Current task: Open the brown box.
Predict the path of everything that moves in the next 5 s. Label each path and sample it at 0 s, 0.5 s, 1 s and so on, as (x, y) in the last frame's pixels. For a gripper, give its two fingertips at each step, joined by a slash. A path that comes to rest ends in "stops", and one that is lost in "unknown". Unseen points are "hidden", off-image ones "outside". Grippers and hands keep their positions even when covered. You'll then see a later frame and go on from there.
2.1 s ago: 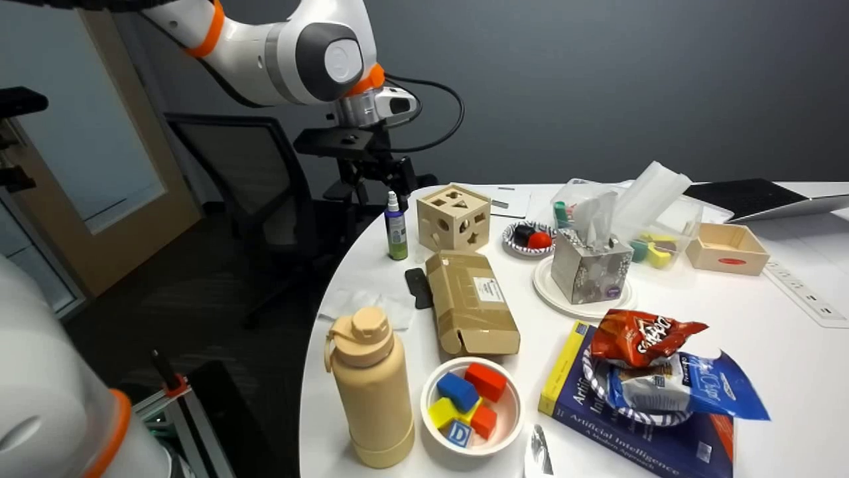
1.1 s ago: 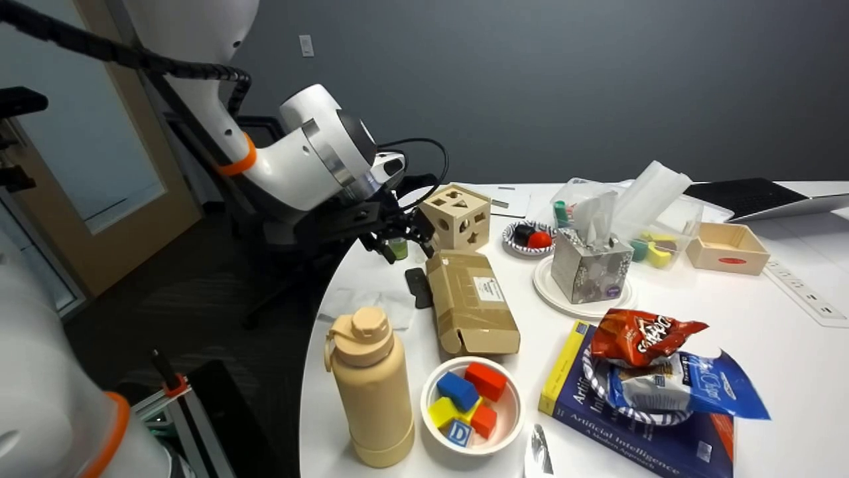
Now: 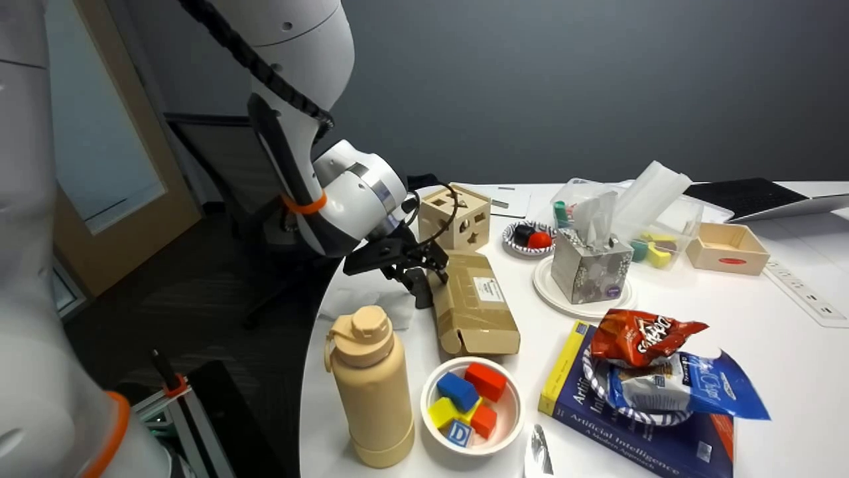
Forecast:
brown cardboard box: (471, 303) (472, 303) (474, 303) (474, 302) (473, 299) (473, 297) (477, 295) (479, 294) (480, 297) (483, 297) (491, 296)
gripper: (444, 279)/(412, 286) (453, 282)/(422, 289) (455, 282)/(435, 287) (456, 279)/(437, 284) (458, 261)/(440, 267) (462, 243)/(444, 250) (474, 232)/(465, 236) (509, 238)/(494, 244) (536, 246)/(504, 257) (556, 242)/(523, 255) (567, 257)/(534, 272)

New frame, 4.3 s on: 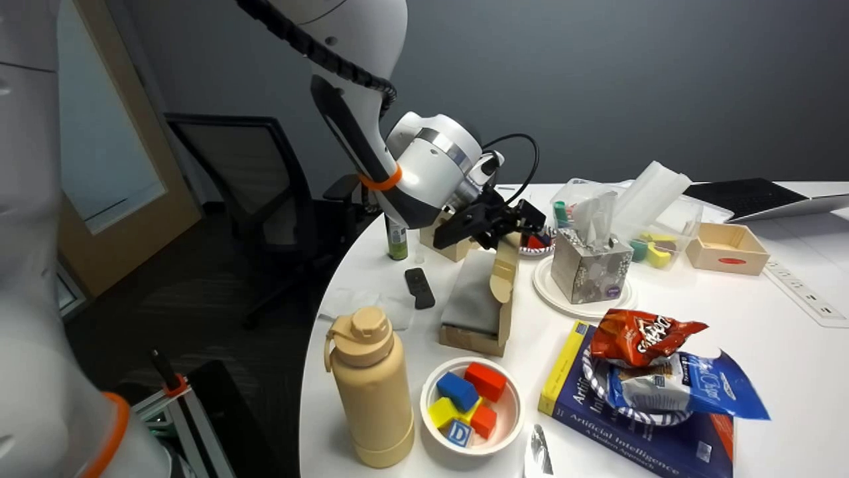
brown cardboard box: (480, 297) (486, 296) (497, 295) (497, 295) (488, 297) (479, 300) (475, 300) (474, 300) (474, 299) (472, 296) (470, 292)
gripper: (546, 242)/(513, 254) (565, 247)/(532, 262) (566, 271)/(534, 285) (562, 282)/(529, 294) (549, 299)/(514, 306) (535, 309)/(500, 311) (527, 320)/(491, 315) (526, 326)/(492, 318) (528, 324)/(493, 314) (533, 293)/(498, 285) (538, 259)/(502, 253)

